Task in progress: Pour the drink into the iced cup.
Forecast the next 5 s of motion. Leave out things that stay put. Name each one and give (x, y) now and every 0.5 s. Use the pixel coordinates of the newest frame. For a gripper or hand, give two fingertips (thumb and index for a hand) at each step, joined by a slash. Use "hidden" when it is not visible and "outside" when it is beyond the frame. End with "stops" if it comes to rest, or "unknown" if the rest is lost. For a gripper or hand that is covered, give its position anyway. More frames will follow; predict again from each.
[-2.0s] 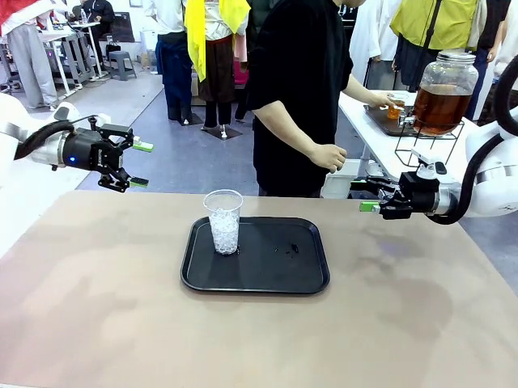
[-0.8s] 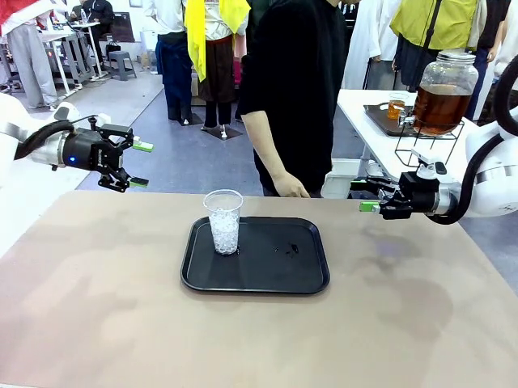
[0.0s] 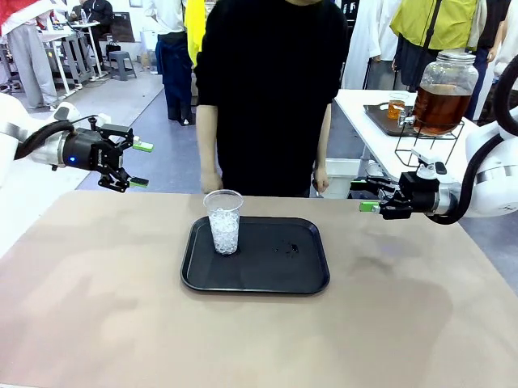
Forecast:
hand on the left: (221, 189)/(216, 200) (207, 191)/(203, 197) (203, 191)/(199, 197) (200, 191)/(196, 197) stops
hand on the right: (315, 185)/(318, 192) (289, 192)/(295, 195) (246, 154)/(242, 157) (241, 172)/(227, 193) (241, 177)/(224, 201) (241, 178)/(225, 202) (241, 177)/(225, 202) (241, 176)/(226, 200) stops
robot's left gripper: (152, 150)/(148, 183) (152, 150)/(148, 183) (152, 150)/(148, 183) (152, 150)/(148, 183) (152, 150)/(148, 183) (152, 150)/(148, 183) (149, 143)/(149, 167) (148, 151)/(152, 167) (148, 152)/(152, 166) (153, 170)/(158, 165) (160, 191)/(165, 178)

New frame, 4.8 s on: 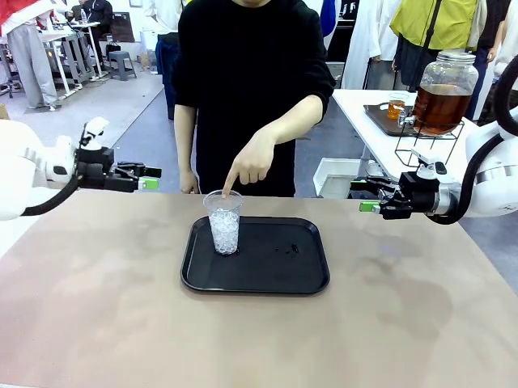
hand on the right: (240, 173)/(223, 197) (239, 173)/(223, 198) (238, 174)/(222, 198) (238, 175)/(221, 199) (239, 175)/(222, 199) (240, 176)/(224, 199) (246, 172)/(227, 191) (263, 173)/(248, 187) (291, 189)/(293, 194) (295, 194)/(299, 199) (295, 194)/(299, 199)
robot's left gripper: (157, 184)/(161, 172) (160, 192)/(165, 179) (160, 193)/(164, 179) (166, 205)/(171, 185) (180, 219)/(182, 197) (195, 230)/(196, 208) (203, 232)/(204, 210) (207, 230)/(208, 209) (213, 233)/(215, 212) (219, 235)/(221, 213) (226, 232)/(228, 212)

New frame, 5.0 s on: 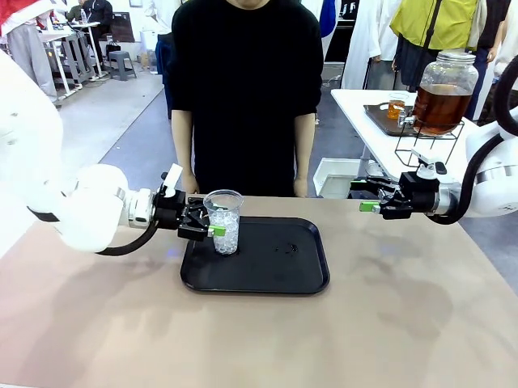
clear plastic cup with ice: (224, 221) (224, 221) (227, 221) (228, 205) (238, 168) (243, 161) stops
hand on the right: (295, 194)/(299, 199) (295, 193)/(300, 198) (297, 193)/(302, 198) (297, 193)/(302, 198) (297, 193)/(302, 198) (298, 194)/(303, 199) (286, 174)/(293, 180) (264, 141)/(276, 150) (238, 123)/(267, 137) (234, 132)/(255, 143) (233, 132)/(251, 141)
robot's left gripper: (226, 232)/(228, 212) (233, 232)/(234, 212) (238, 229)/(239, 214) (240, 214)/(240, 199) (254, 164)/(253, 153) stops

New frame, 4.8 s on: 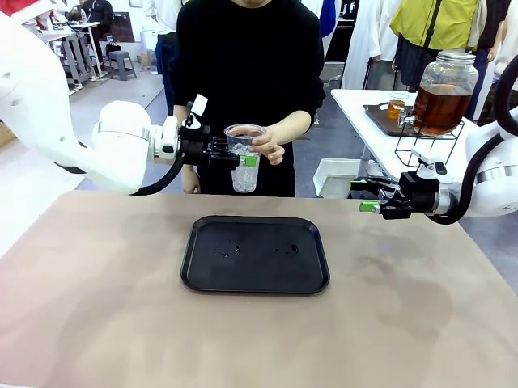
clear plastic cup with ice: (244, 158) (244, 157) (244, 157) (244, 156) (242, 155) (241, 156) (248, 155) (297, 139) (342, 127) (370, 136) (383, 137)
hand on the left: (199, 191)/(195, 196) (199, 191)/(195, 196) (199, 191)/(195, 196) (199, 191)/(195, 196) (198, 191)/(194, 196) (199, 191)/(195, 196) (203, 192)/(199, 197) (279, 154)/(282, 159) (345, 124)/(353, 129) (369, 123)/(376, 133) (388, 116)/(391, 126)
hand on the right: (233, 132)/(252, 141) (233, 132)/(251, 141) (232, 132)/(251, 140) (231, 132)/(250, 140) (229, 131)/(246, 139) (228, 132)/(245, 141) (240, 131)/(253, 141) (287, 122)/(303, 125) (332, 116)/(350, 115) (363, 124)/(379, 121) (378, 128)/(391, 122)
robot's left gripper: (257, 162)/(255, 151) (257, 161)/(256, 150) (250, 163)/(249, 148) (218, 182)/(220, 166) (182, 192)/(186, 174) (174, 195)/(180, 176) stops

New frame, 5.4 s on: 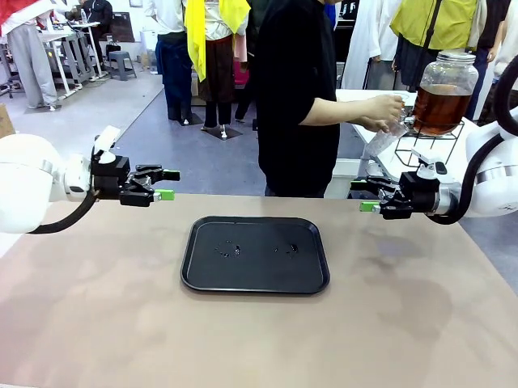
hand on the left: (401, 100)/(404, 105) (405, 102)/(407, 105) (409, 102)/(411, 105) (411, 101)/(413, 105) (413, 101)/(414, 104) (413, 101)/(415, 104) (414, 101)/(416, 105) (414, 102)/(417, 105) (414, 102)/(417, 105) (413, 101)/(415, 105) (410, 102)/(412, 105)

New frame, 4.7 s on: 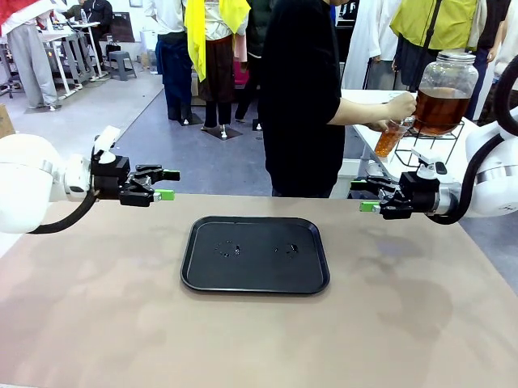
clear plastic cup with ice: (392, 135) (392, 135) (387, 137) (381, 137) (371, 128) (383, 100) (402, 100) (407, 106) stops
hand on the left: (413, 101)/(414, 104) (408, 102)/(410, 106) (408, 101)/(414, 101) (405, 103)/(414, 102) (387, 125)/(393, 128) (358, 162)/(361, 167) (337, 181)/(339, 187) (322, 190)/(325, 196) (312, 193)/(315, 200) (303, 194)/(306, 201) (295, 194)/(298, 202)
hand on the right: (386, 129)/(397, 121) (387, 129)/(397, 121) (382, 131)/(393, 123) (376, 131)/(388, 124) (366, 121)/(380, 115) (382, 94)/(389, 88) (404, 96)/(411, 87) (410, 105)/(417, 96) (397, 105)/(403, 96) (376, 102)/(381, 92) outside

